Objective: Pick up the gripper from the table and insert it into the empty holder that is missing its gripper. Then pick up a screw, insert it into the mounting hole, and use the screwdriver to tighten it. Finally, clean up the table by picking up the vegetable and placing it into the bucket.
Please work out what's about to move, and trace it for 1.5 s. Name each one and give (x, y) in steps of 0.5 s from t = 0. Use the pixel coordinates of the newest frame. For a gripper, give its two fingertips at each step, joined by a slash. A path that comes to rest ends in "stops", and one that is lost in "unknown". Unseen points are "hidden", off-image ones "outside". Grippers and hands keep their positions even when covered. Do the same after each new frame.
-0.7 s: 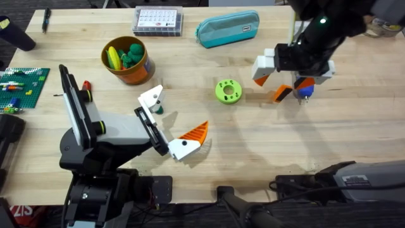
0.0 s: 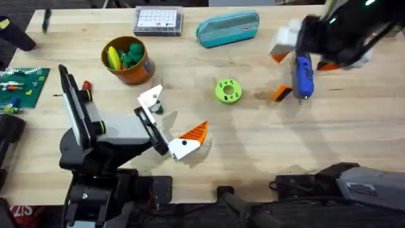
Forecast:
right gripper: (279, 63)/(317, 70) (269, 86)/(302, 95) (271, 88)/(298, 98) (276, 91)/(291, 97)

